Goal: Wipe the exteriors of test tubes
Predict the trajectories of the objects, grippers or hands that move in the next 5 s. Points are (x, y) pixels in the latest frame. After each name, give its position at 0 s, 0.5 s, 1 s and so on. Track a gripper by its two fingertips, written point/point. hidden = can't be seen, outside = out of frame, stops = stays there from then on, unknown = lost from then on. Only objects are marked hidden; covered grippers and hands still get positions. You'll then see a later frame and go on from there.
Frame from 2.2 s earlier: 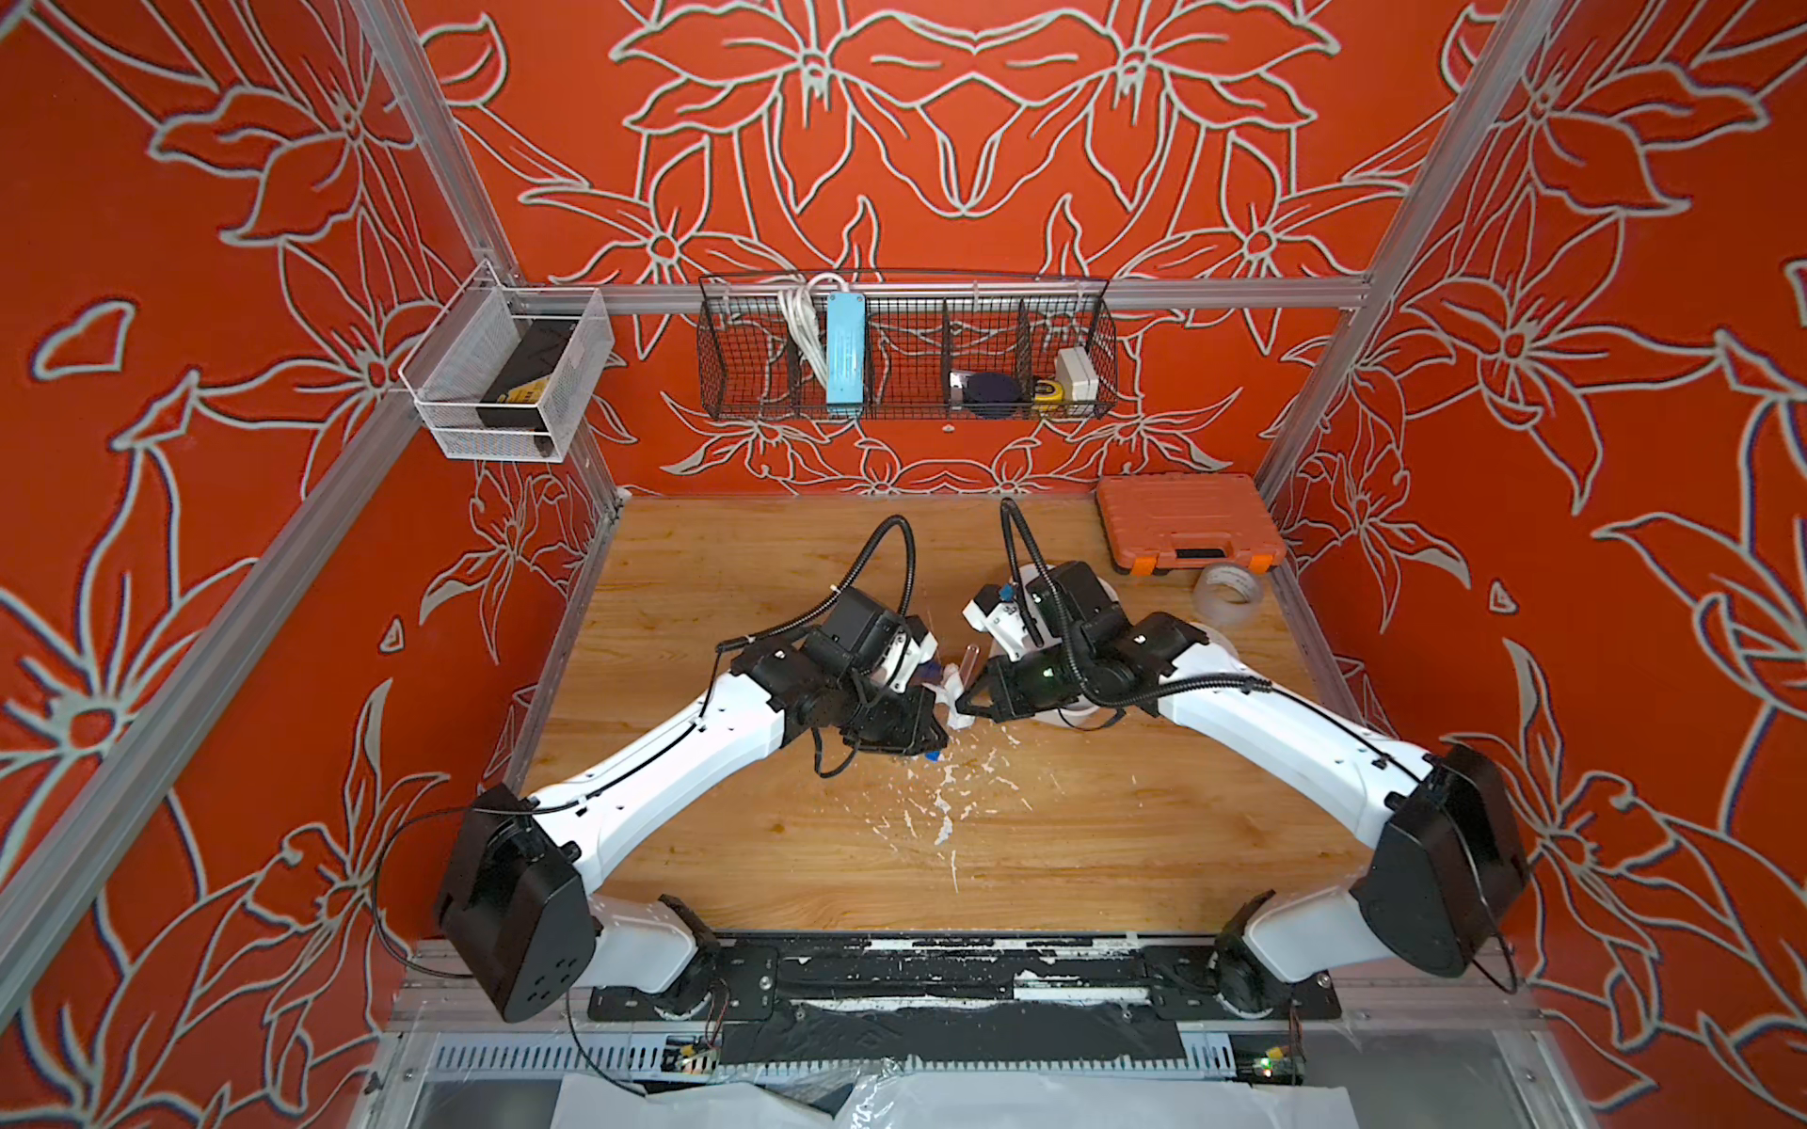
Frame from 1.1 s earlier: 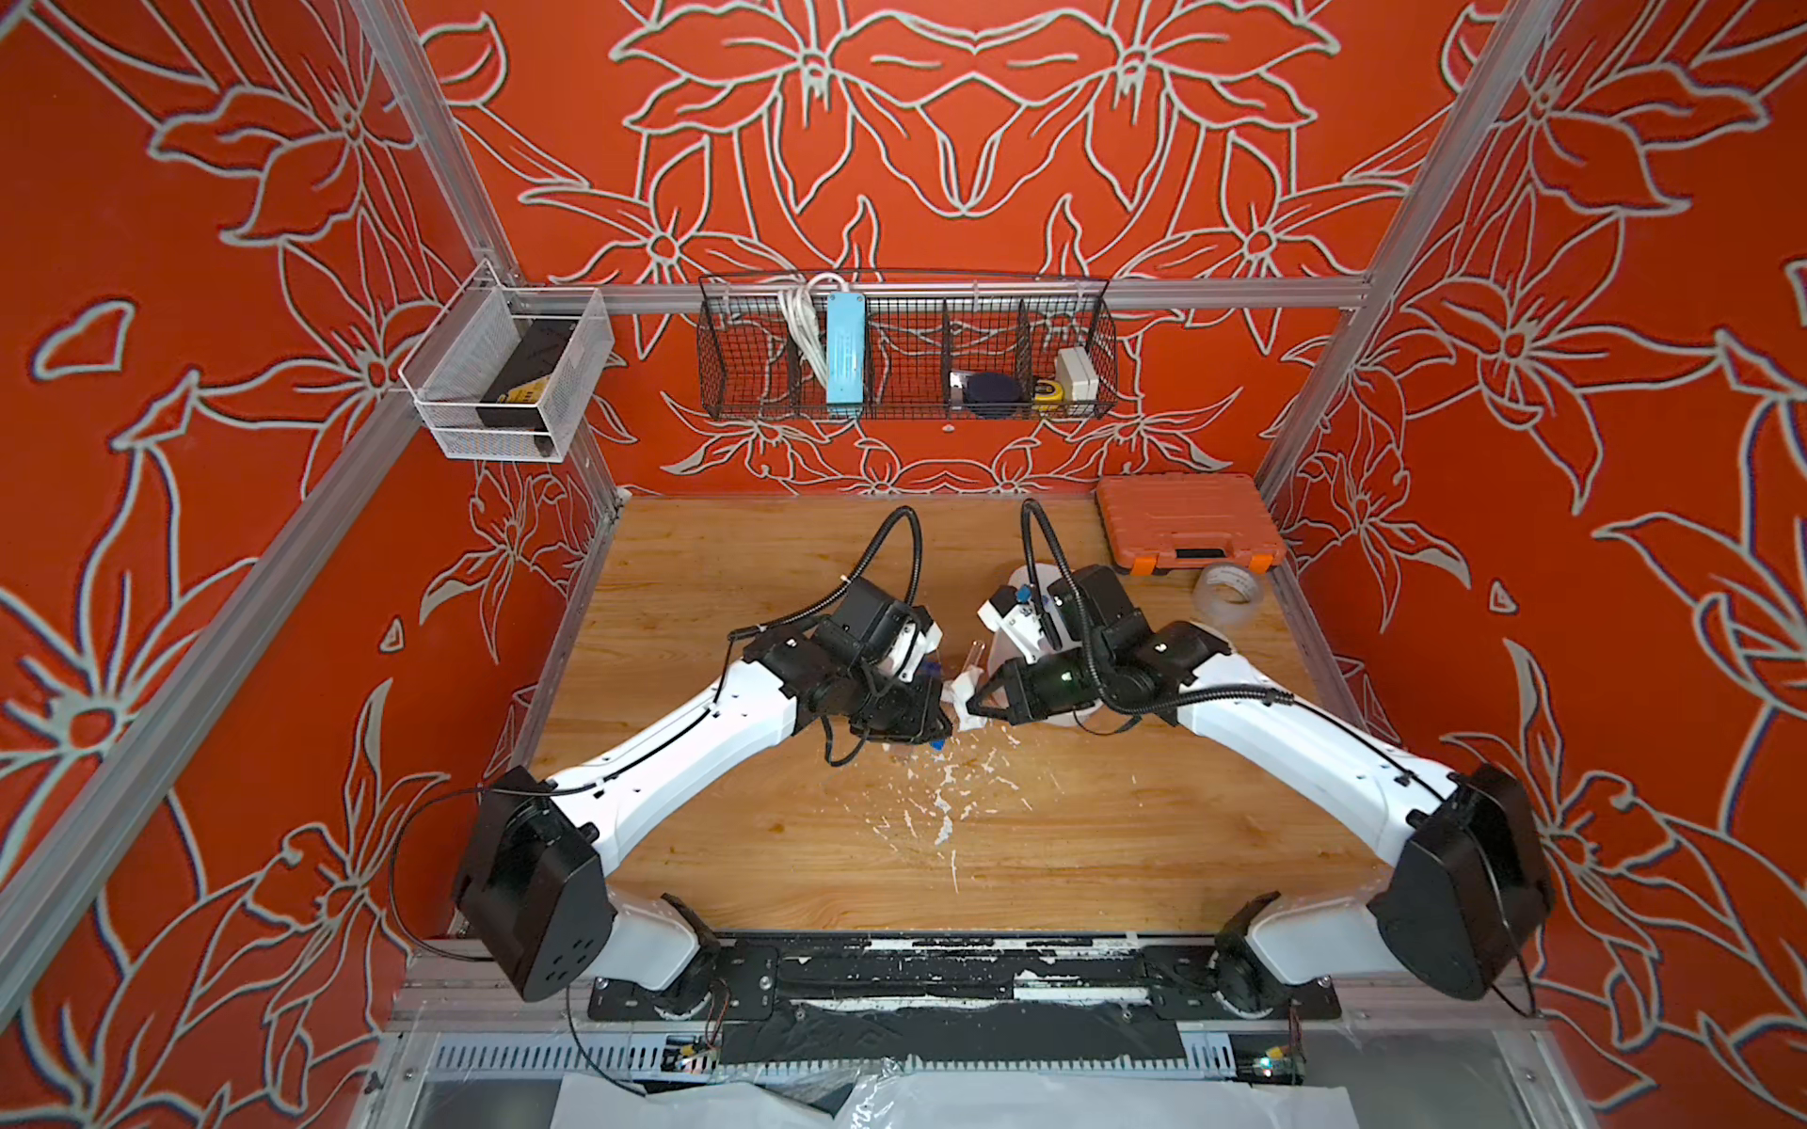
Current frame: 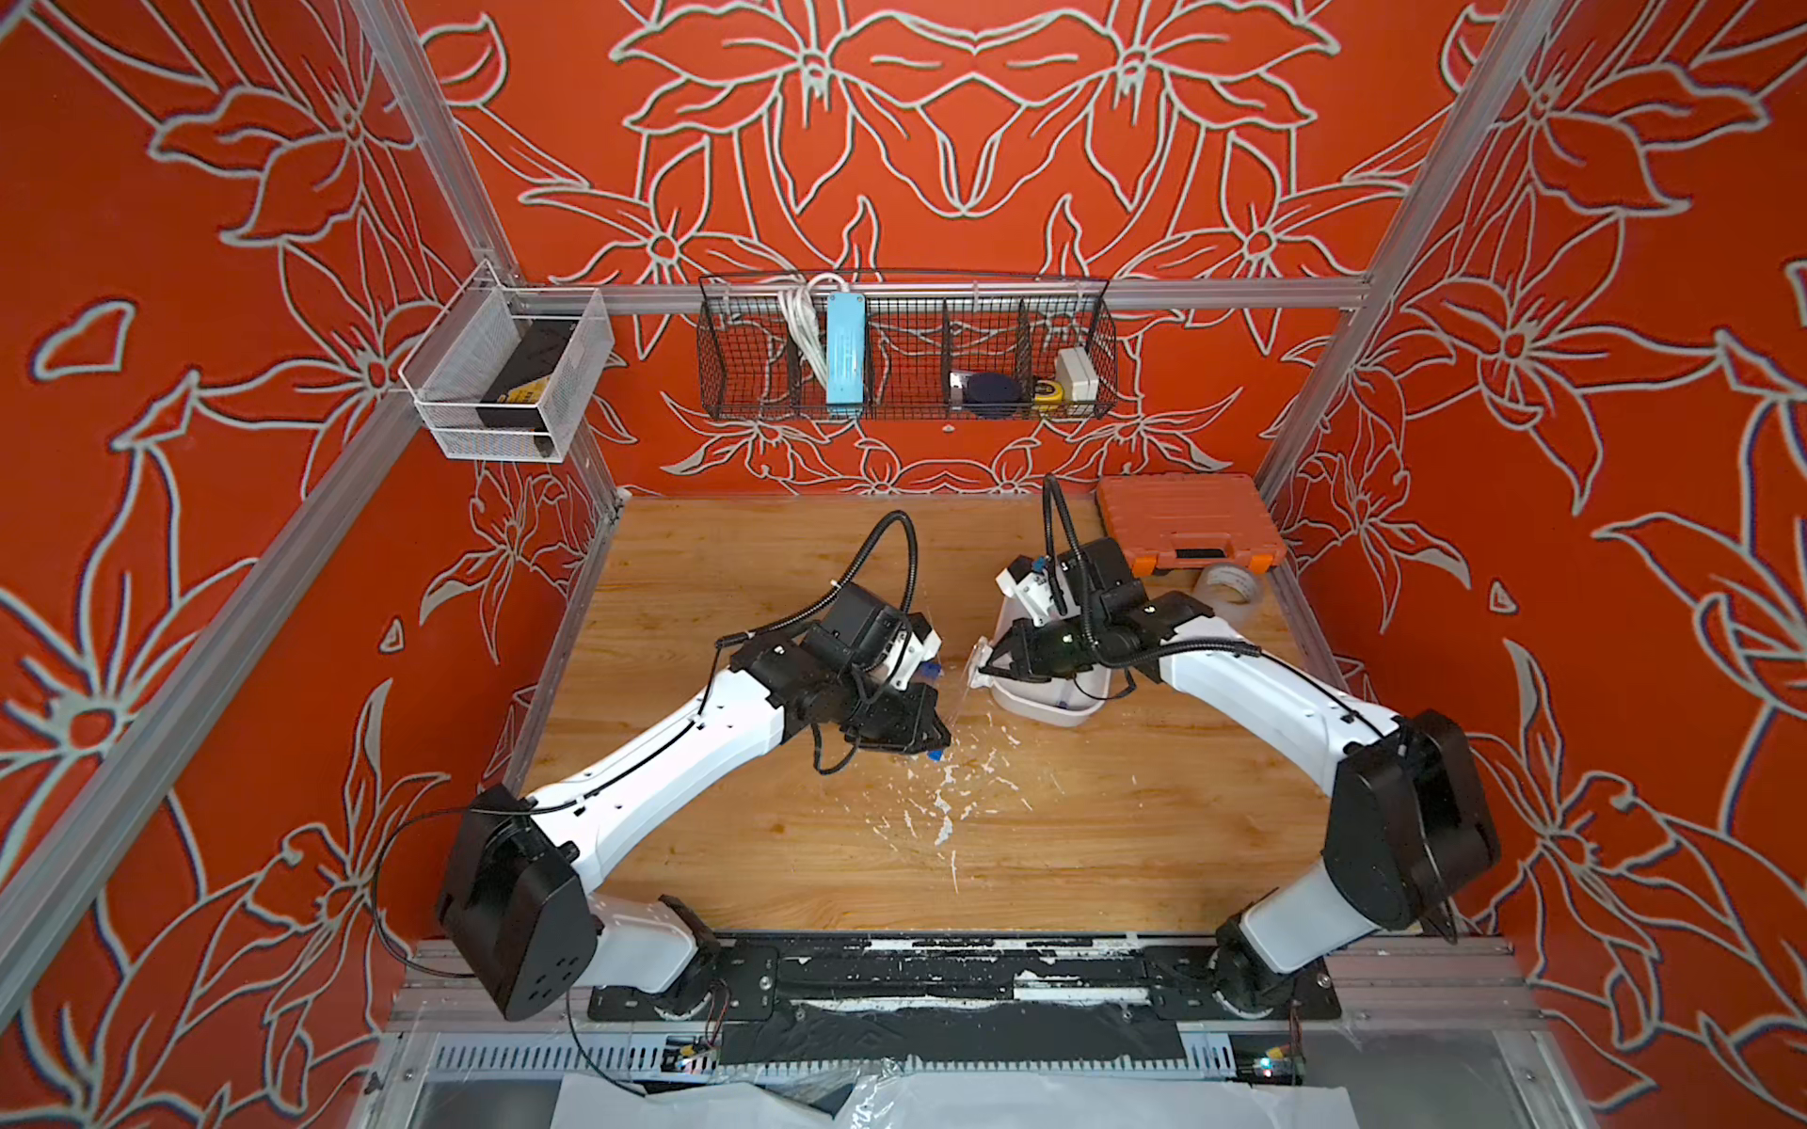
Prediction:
white wipe: (980, 663) (969, 685) (971, 669) (1028, 645) (1084, 621) (1114, 639) (1111, 648) (1084, 650) (1059, 653) stops
blue-capped test tube: (937, 711) (965, 689) (954, 697) (992, 662) (1031, 627) (1047, 643) stops
left gripper: (949, 737)/(940, 748) (960, 720)/(951, 731) (957, 723)/(949, 734) (991, 687)/(981, 699) (1025, 652)/(1014, 663) (1053, 668)/(1032, 675) (1027, 690)/(1001, 694) (966, 717)/(938, 717) (912, 739)/(884, 737) stops
right gripper: (980, 666)/(985, 675) (963, 693)/(969, 702) (974, 675)/(980, 683) (1032, 649)/(1038, 658) (1090, 624)/(1095, 632) (1114, 642)/(1118, 650) (1109, 650)/(1111, 658) (1083, 651)/(1086, 659) (1059, 653)/(1062, 662) stops

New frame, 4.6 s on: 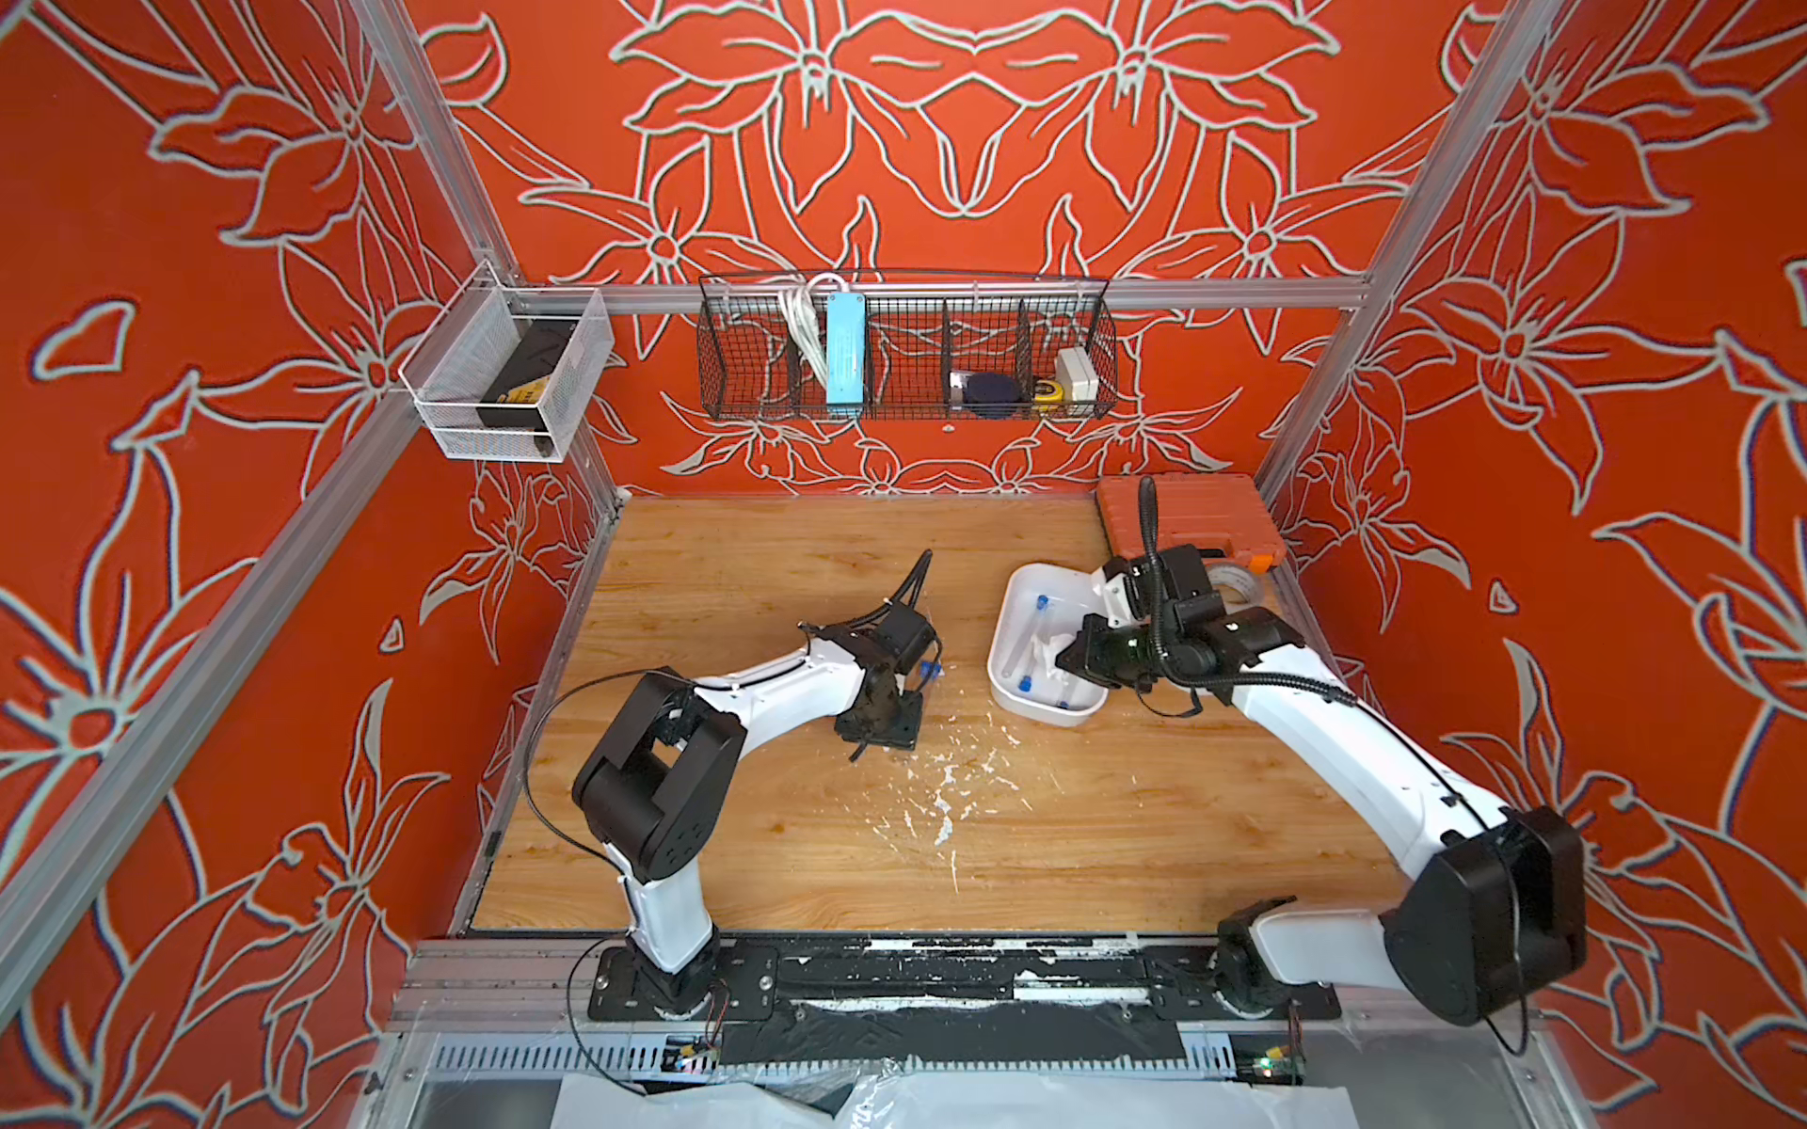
white wipe: (1053, 655) (1053, 655) (1048, 657) (1019, 666) (977, 678) (957, 673) (955, 639) (952, 657) (953, 632) (954, 604) (952, 654)
blue-capped test tube: (906, 708) (912, 708) (912, 702) (927, 675) (949, 663) (953, 658) (942, 660) (947, 642) (946, 644) (944, 648) (951, 632)
left gripper: (915, 748)/(887, 745) (912, 754)/(889, 751) (909, 745)/(898, 743) (924, 717)/(913, 720) (944, 703)/(935, 710) (945, 709)/(936, 717) (936, 711)/(928, 719) (944, 691)/(935, 699) (940, 696)/(932, 704) (936, 704)/(927, 713) (950, 683)/(941, 692)
right gripper: (1053, 658)/(1059, 666) (1053, 658)/(1059, 666) (1049, 659)/(1054, 667) (1022, 666)/(1027, 675) (978, 678)/(983, 689) (957, 670)/(963, 681) (957, 636)/(963, 647) (950, 654)/(956, 666) (951, 629)/(957, 641) (954, 601)/(959, 613) (947, 649)/(952, 660)

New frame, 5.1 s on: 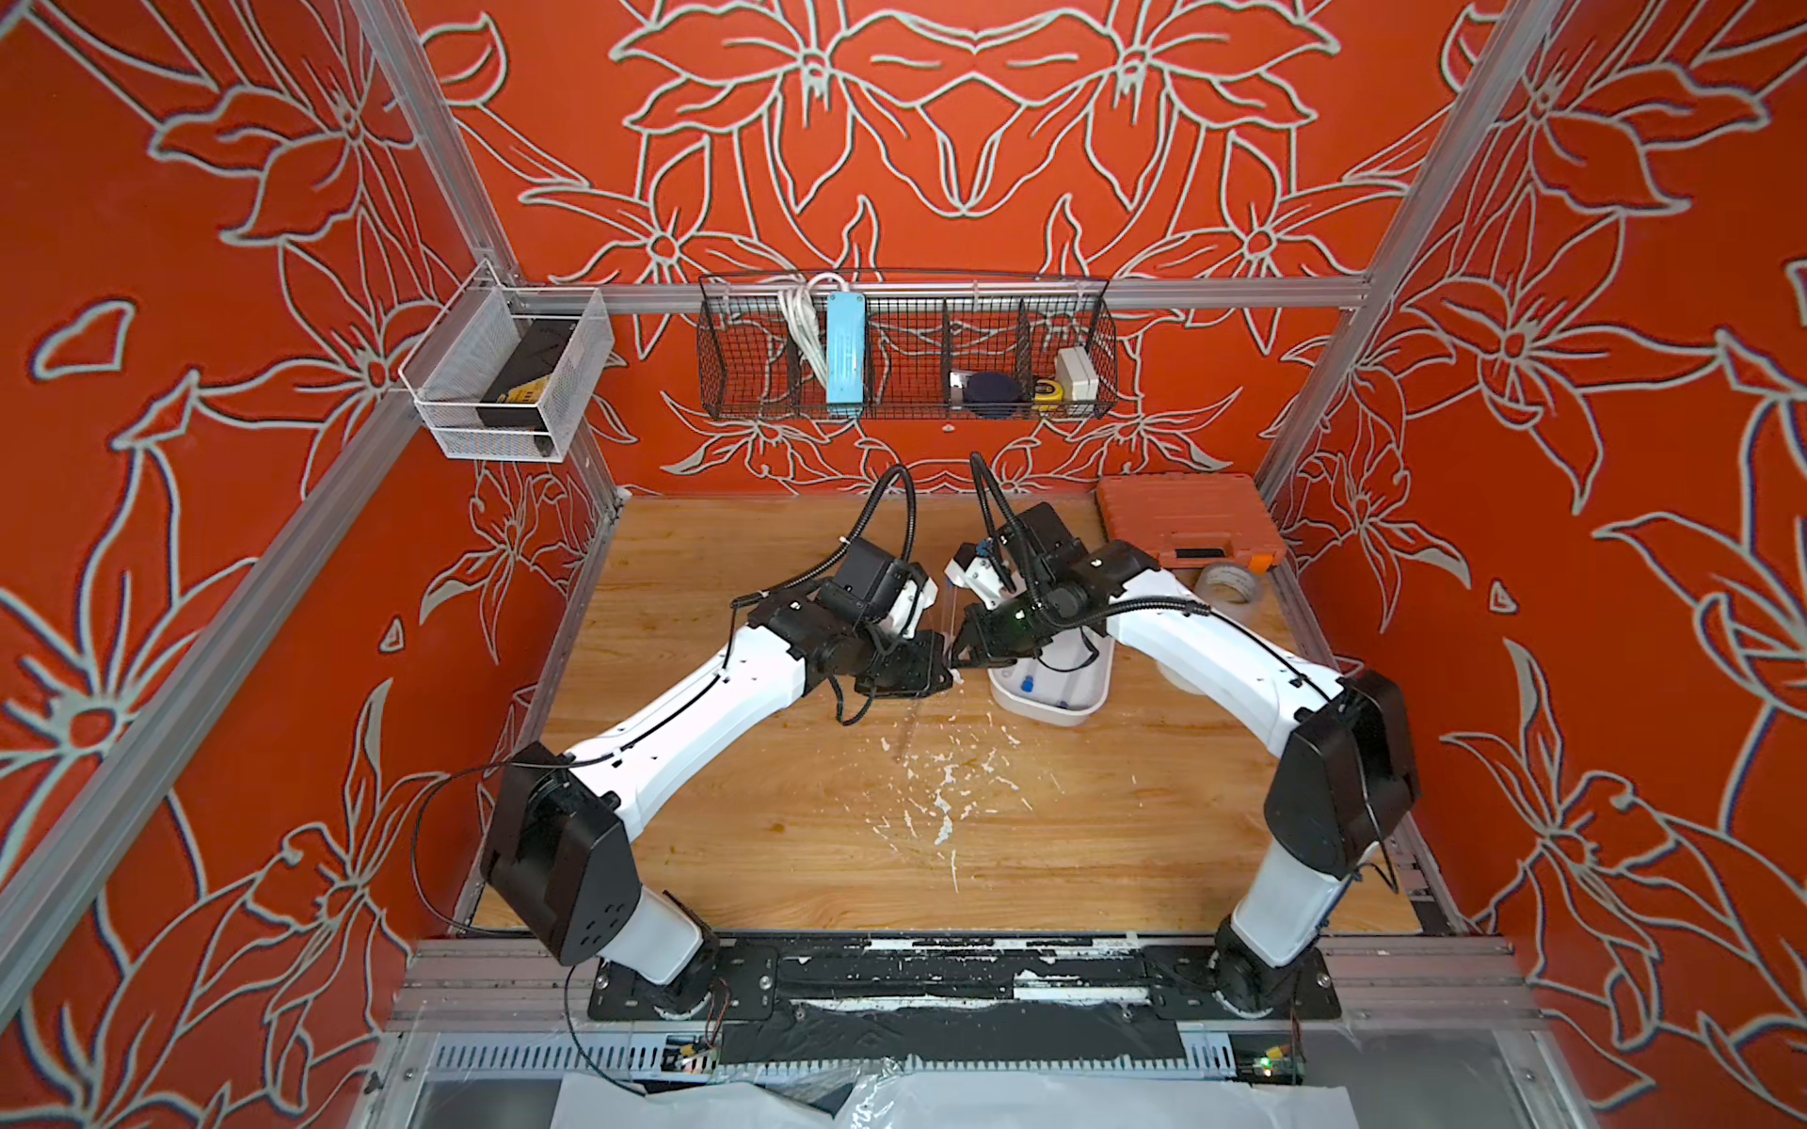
white wipe: (952, 660) (949, 610) (935, 596) (942, 639) (939, 614) (943, 595) (943, 635) (948, 593) (951, 611) (953, 640) (956, 654)
right gripper: (946, 655)/(952, 666) (943, 607)/(949, 615) (932, 596)/(937, 604) (937, 639)/(942, 647) (936, 614)/(942, 623) (943, 595)/(948, 604) (940, 635)/(946, 644) (948, 593)/(954, 602) (951, 611)/(957, 619) (950, 638)/(955, 649) (953, 653)/(959, 665)

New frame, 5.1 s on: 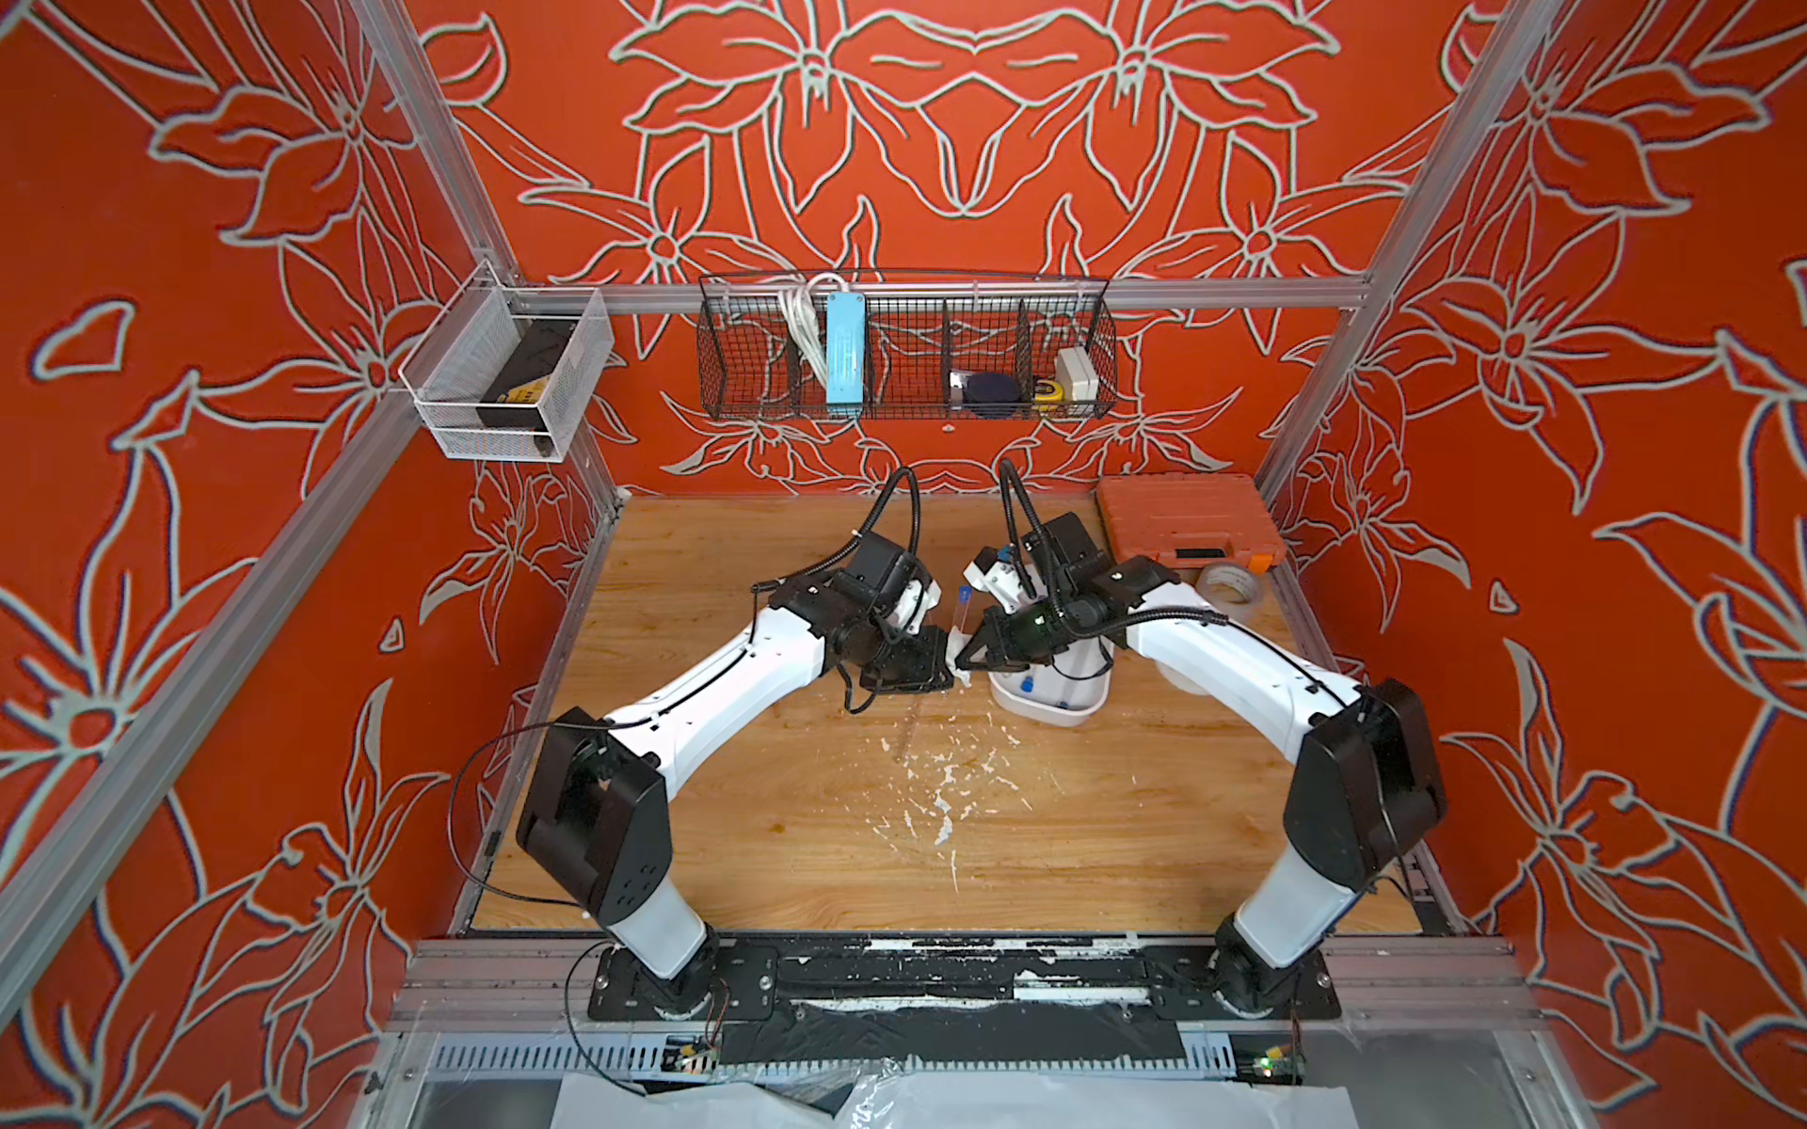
white wipe: (957, 658) (960, 660) (977, 652) (966, 641) (966, 618) (971, 611) (968, 620) (970, 597) (968, 603) (998, 598) (1072, 554)
blue-capped test tube: (954, 632) (957, 635) (960, 635) (963, 633) (966, 634) (969, 628) (970, 617) (964, 624) (969, 620) (988, 608) (1022, 589)
left gripper: (954, 677)/(946, 686) (954, 677)/(946, 686) (957, 677)/(949, 686) (962, 677)/(954, 686) (965, 680)/(956, 688) (967, 674)/(959, 682) (971, 666)/(963, 675) (967, 672)/(960, 681) (973, 664)/(964, 673) (990, 648)/(982, 657) (1017, 625)/(1009, 633)
right gripper: (954, 658)/(960, 669) (957, 666)/(963, 675) (977, 658)/(982, 666) (968, 640)/(973, 648) (967, 614)/(972, 624) (970, 609)/(973, 619) (964, 618)/(970, 627) (963, 600)/(969, 609) (960, 606)/(966, 615) (991, 601)/(996, 609) (1068, 557)/(1071, 565)

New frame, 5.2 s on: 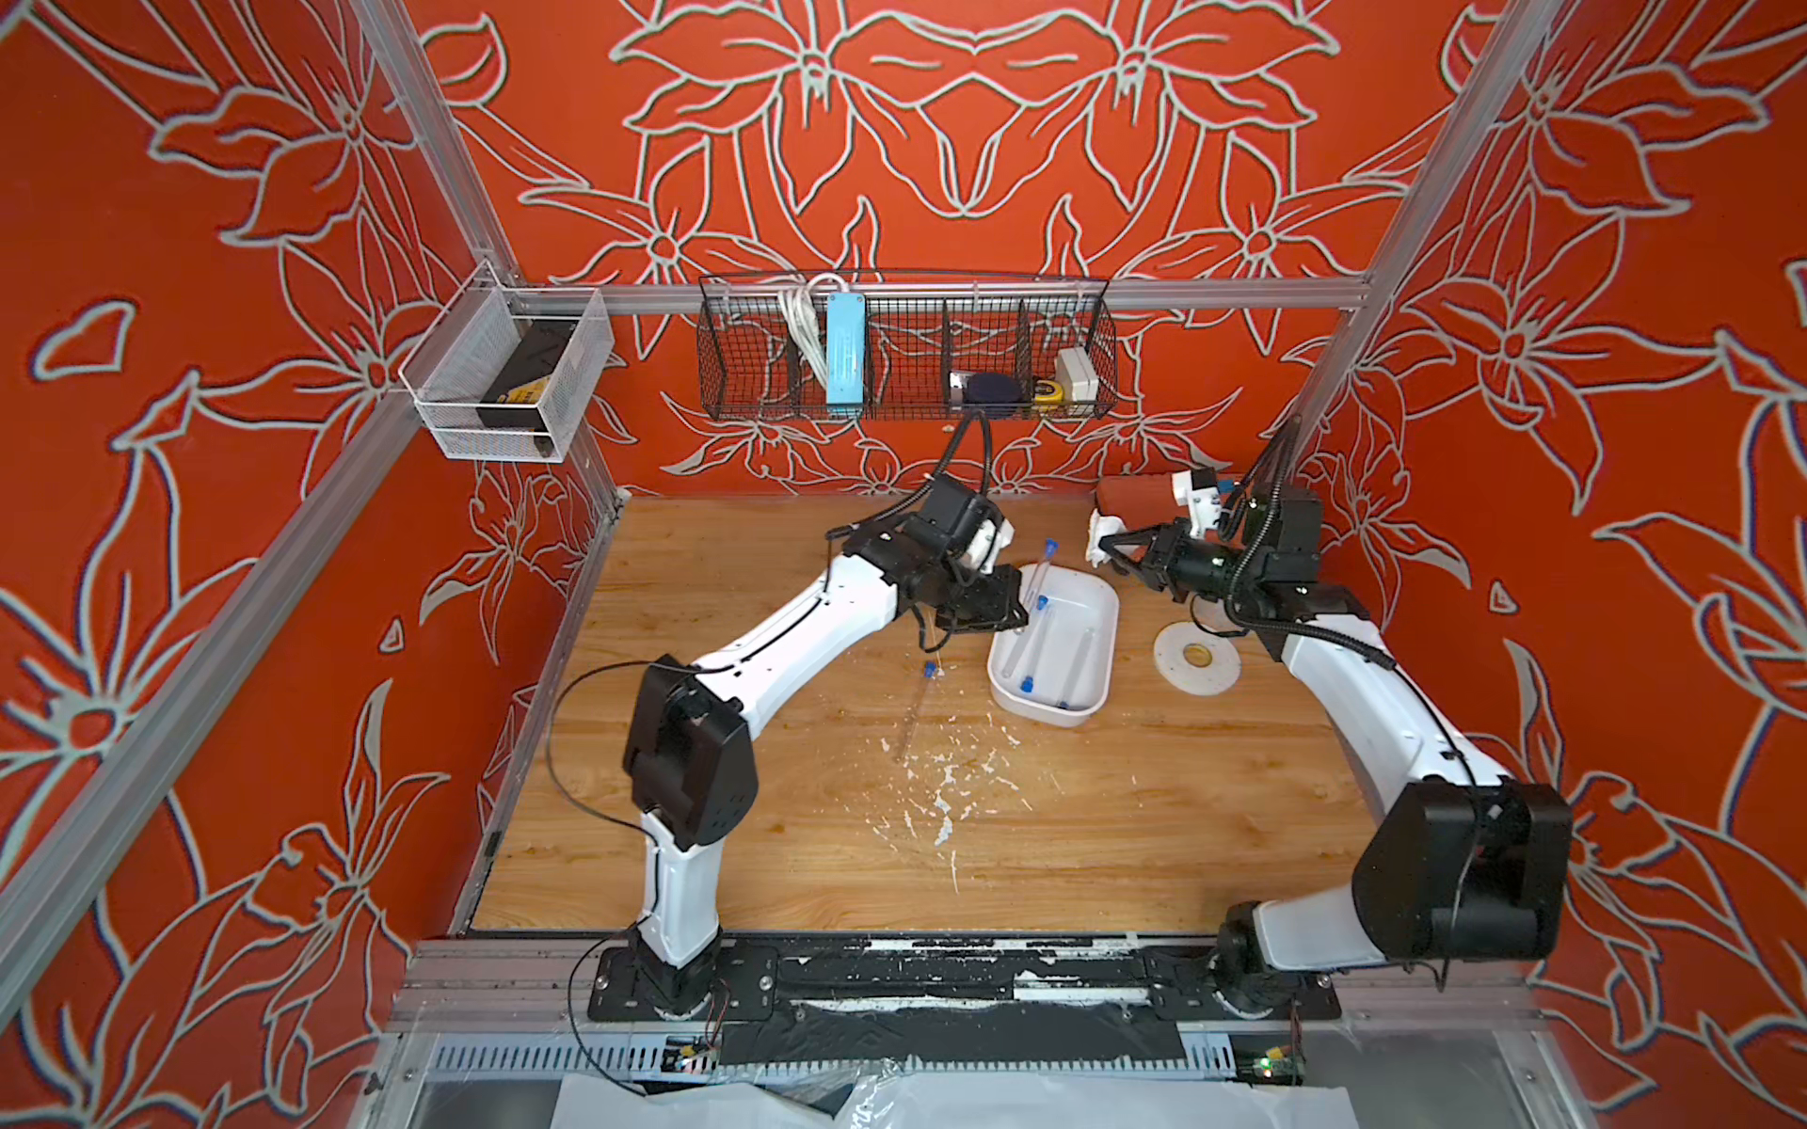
white wipe: (1101, 536) (1112, 537) (1110, 550) (1084, 550) (1014, 569) (1018, 602) (1020, 621) (1013, 632) (1010, 632) (991, 641) (965, 673)
blue-capped test tube: (1036, 581) (1061, 631) (1059, 650) (1062, 652) (1062, 652) (1062, 652) (1062, 652) (1062, 652) (1062, 652) (1062, 652) hidden
blue-capped test tube: (915, 711) (915, 711) (915, 711) (915, 711) (915, 711) hidden hidden hidden hidden (935, 686) (947, 674)
left gripper: (1028, 615)/(1019, 624) (1062, 660)/(1049, 666) (1061, 658)/(1040, 662) (1020, 628)/(996, 633) (922, 732)/(894, 731) (923, 760)/(898, 757) (912, 777)/(889, 772) (916, 778)/(902, 775) (924, 768)/(912, 767) (929, 734)/(918, 739) (941, 718)/(932, 725)
right gripper: (1098, 539)/(1101, 548) (1107, 537)/(1110, 548) (1105, 552)/(1108, 560) (1081, 549)/(1085, 558) (1014, 576)/(1020, 584) (1018, 612)/(1023, 621) (1021, 626)/(1027, 635) (1016, 638)/(1022, 647) (1013, 640)/(1018, 648) (997, 646)/(1002, 658) (966, 681)/(972, 692)

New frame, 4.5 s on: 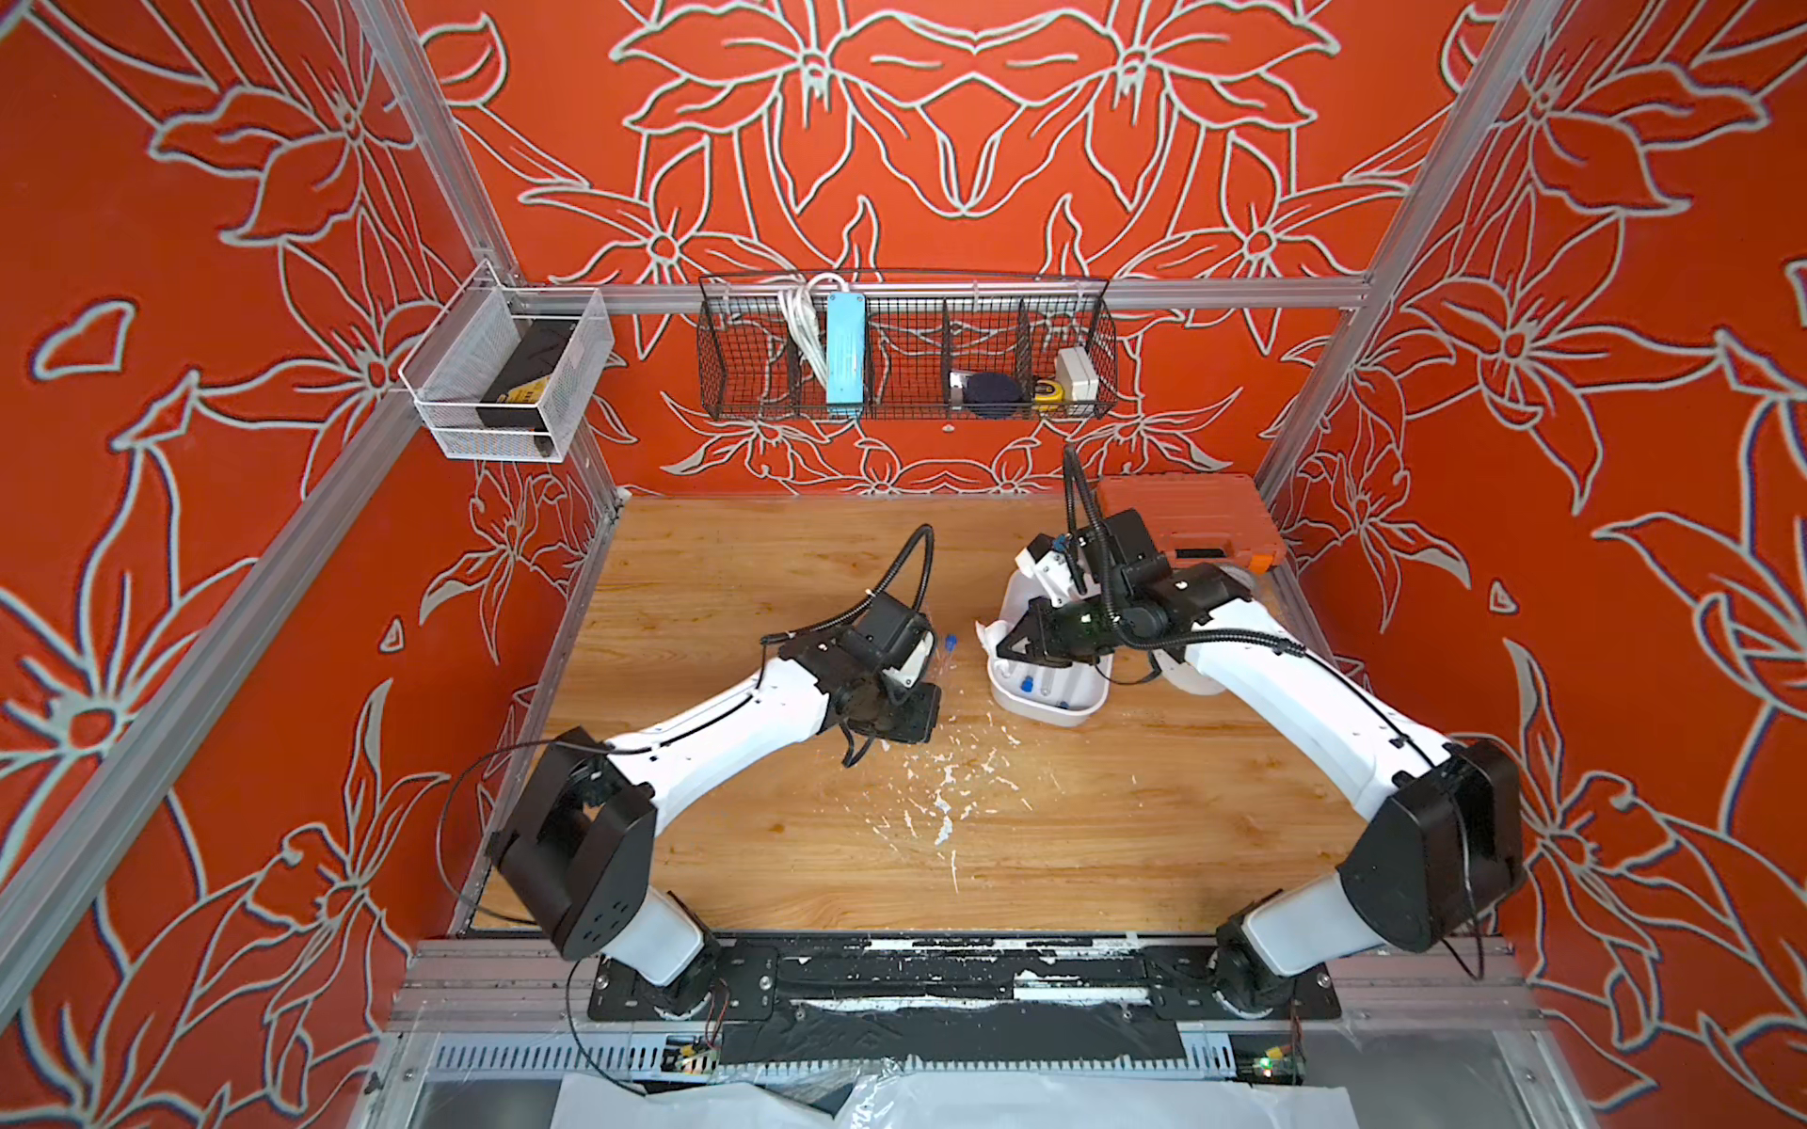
white wipe: (991, 641) (965, 673) (954, 684) (968, 659) (970, 654) (972, 642) (979, 614) (969, 628) (962, 631) (968, 610) (968, 639)
blue-capped test tube: (935, 686) (947, 674) (957, 669) (958, 674) (962, 660) (964, 654) (968, 650) (968, 640) (968, 633) (965, 631) (959, 613)
left gripper: (929, 734)/(918, 739) (941, 718)/(932, 725) (953, 710)/(944, 718) (954, 715)/(945, 725) (960, 704)/(952, 716) (962, 698)/(954, 709) (960, 697)/(954, 706) (966, 688)/(959, 697) (971, 681)/(963, 689) (967, 679)/(961, 687) (961, 661)/(953, 670)
right gripper: (997, 646)/(1002, 658) (966, 681)/(972, 692) (956, 691)/(962, 702) (967, 660)/(971, 669) (969, 653)/(972, 663) (971, 640)/(973, 650) (974, 616)/(977, 625) (968, 629)/(971, 637) (964, 632)/(967, 640) (967, 612)/(970, 621) (962, 642)/(965, 650)

